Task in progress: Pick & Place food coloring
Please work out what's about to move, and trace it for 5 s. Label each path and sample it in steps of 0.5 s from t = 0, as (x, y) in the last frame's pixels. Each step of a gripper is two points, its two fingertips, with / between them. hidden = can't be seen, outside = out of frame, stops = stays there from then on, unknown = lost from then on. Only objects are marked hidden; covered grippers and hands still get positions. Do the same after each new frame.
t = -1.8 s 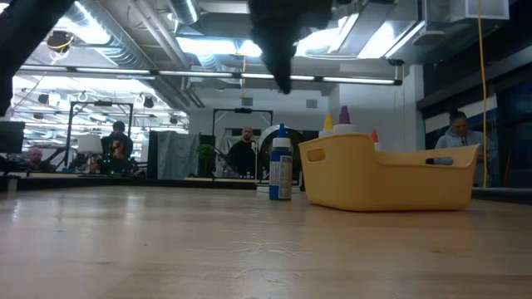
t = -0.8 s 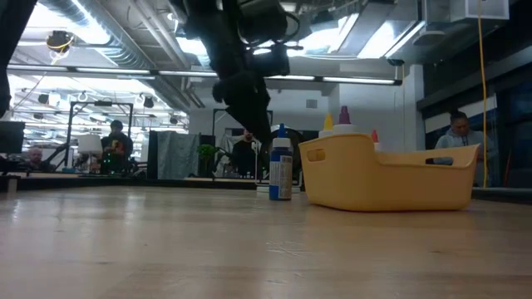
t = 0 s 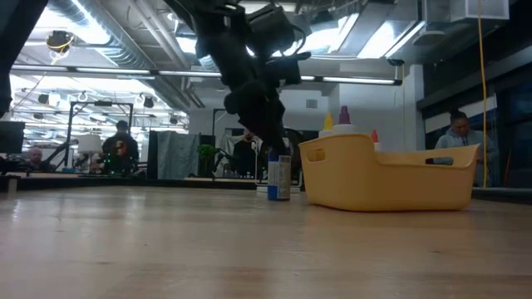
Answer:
blue food coloring bottle: (279, 165) (281, 165) (282, 108) (309, 10) (338, 20) (372, 73) (375, 106) (370, 116) (366, 126) (362, 136) (360, 141)
purple food coloring bottle: (344, 156) (344, 156) (344, 156) (344, 156) (344, 156) (344, 156) (344, 156) (340, 157) (335, 157) (331, 158) (328, 158)
robot's left gripper: (288, 153)/(284, 154) (285, 164)/(282, 165) (284, 116)/(283, 115) (310, 16)/(310, 8) (338, 16)/(337, 5) (372, 67)/(376, 57) (374, 104)/(378, 99) (362, 131)/(364, 128) (357, 138)/(358, 135) (360, 141)/(362, 138) (363, 140)/(365, 137)
robot's right gripper: outside outside outside outside outside outside outside stops

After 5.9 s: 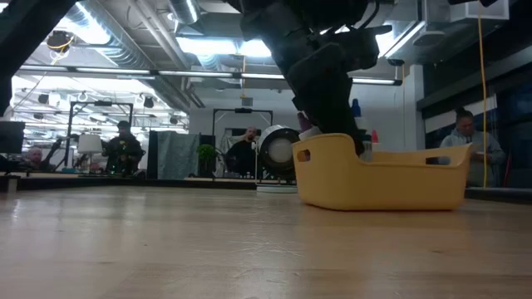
blue food coloring bottle: (357, 150) (350, 154) (346, 155) (345, 155) (345, 155) (345, 155) (345, 155) (344, 155) stops
purple food coloring bottle: (323, 158) (318, 158) (316, 158) (316, 158) (316, 158) (316, 158) (316, 158) (315, 158) (312, 158) (309, 147) (313, 155)
yellow plastic basket: (380, 174) (376, 174) (374, 174) (374, 174) (374, 174) (374, 174) (374, 174) (373, 174) (371, 174) stops
robot's left gripper: (358, 155)/(360, 153) (350, 159)/(351, 158) (349, 148)/(351, 145) (328, 117)/(328, 113) (305, 121)/(302, 118) (299, 122)/(296, 120) (298, 122)/(297, 122) (298, 122)/(297, 121) (292, 121)/(292, 121) (290, 100)/(289, 100) (290, 100)/(289, 99)

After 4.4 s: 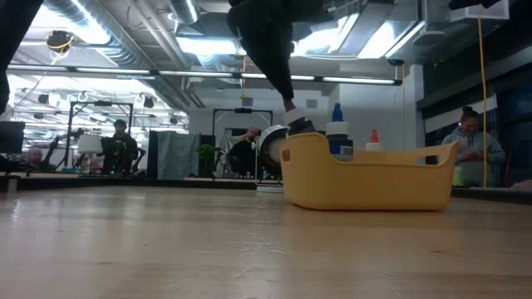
purple food coloring bottle: (308, 145) (313, 155) stops
red food coloring bottle: (374, 166) (374, 166) (374, 166) (374, 166) (374, 166) (374, 166) (374, 166) (374, 166) (374, 166) (371, 134) (369, 64)
robot's left gripper: (290, 100)/(290, 100) (290, 100)/(290, 99) (286, 98)/(285, 98) (290, 40)/(290, 39) (289, 36)/(289, 35) (276, 47)/(276, 47) (272, 51)/(272, 51) (273, 51)/(273, 51) (273, 51)/(273, 51) (273, 51)/(273, 51) (257, 53)/(257, 53)
robot's right gripper: outside/(459, 6) outside/(459, 6) outside/(458, 6) (460, 3)/(453, 10) (412, 43)/(413, 54) (351, 111)/(364, 118) (361, 148)/(376, 153) (367, 151)/(380, 154) (367, 157)/(375, 160) (369, 132)/(374, 133) (370, 51)/(371, 58)

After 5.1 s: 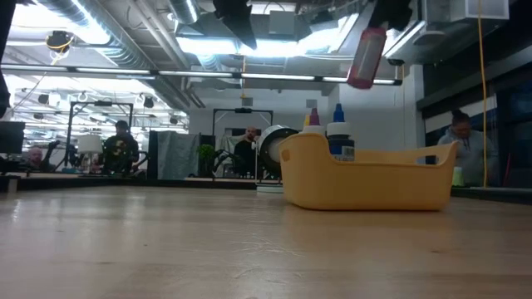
red food coloring bottle: (369, 48) (378, 83) (369, 87) (359, 91) (351, 96) (348, 105) (345, 111) (339, 120) (334, 126) (334, 127) (339, 134)
robot's left gripper: (257, 52)/(257, 52) (259, 49)/(259, 48) (260, 46)/(260, 46) (260, 46)/(260, 46) (261, 44)/(261, 44) (261, 44)/(261, 43) (261, 43)/(261, 42) (262, 41)/(262, 41) (262, 41)/(262, 41) (266, 38)/(266, 38) (267, 38)/(267, 37)
robot's right gripper: (373, 35)/(372, 44) (380, 61)/(376, 69) (373, 64)/(367, 75) (363, 61)/(356, 74) (354, 70)/(348, 82) (350, 79)/(345, 90) (345, 88)/(339, 99) (334, 96)/(330, 105) (336, 103)/(331, 113) (333, 101)/(327, 111) (327, 108)/(321, 117)

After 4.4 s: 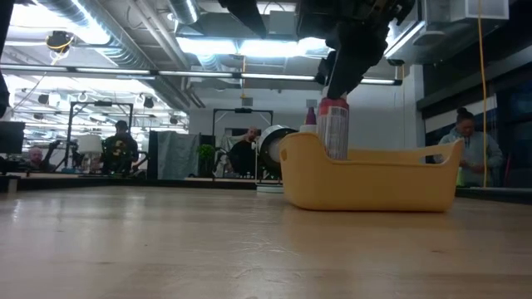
red food coloring bottle: (333, 126) (339, 133) (336, 141) (325, 152) (321, 155) stops
robot's right gripper: (333, 101)/(327, 111) (328, 108)/(322, 117) (328, 114)/(320, 123) (327, 113)/(319, 123) (354, 125)/(344, 133) (359, 133)/(348, 140) (367, 129)/(366, 130) (476, 27)/(470, 33) outside outside outside

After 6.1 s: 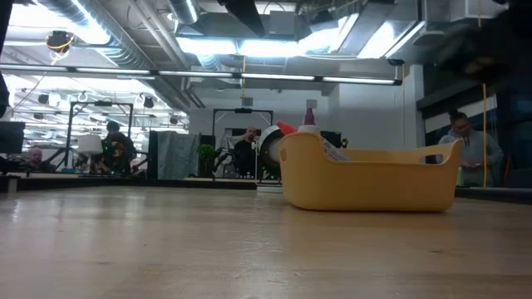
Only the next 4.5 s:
pink food coloring bottle: hidden (395, 77) (363, 109) (353, 134) (347, 149) (338, 159) stops
robot's left gripper: (264, 37)/(264, 37) (264, 37)/(264, 37) (263, 38)/(263, 38) (263, 38)/(263, 38) (263, 38)/(263, 38) (262, 39)/(262, 38) outside outside (132, 43)/(132, 43) (146, 82)/(145, 81)
robot's right gripper: outside (399, 74)/(386, 86) (368, 106)/(359, 113) (352, 133)/(344, 138) (348, 157)/(339, 160) (342, 156)/(332, 160) (352, 97)/(345, 102) (385, 43)/(385, 44) (398, 38)/(398, 38) (410, 25)/(410, 25)

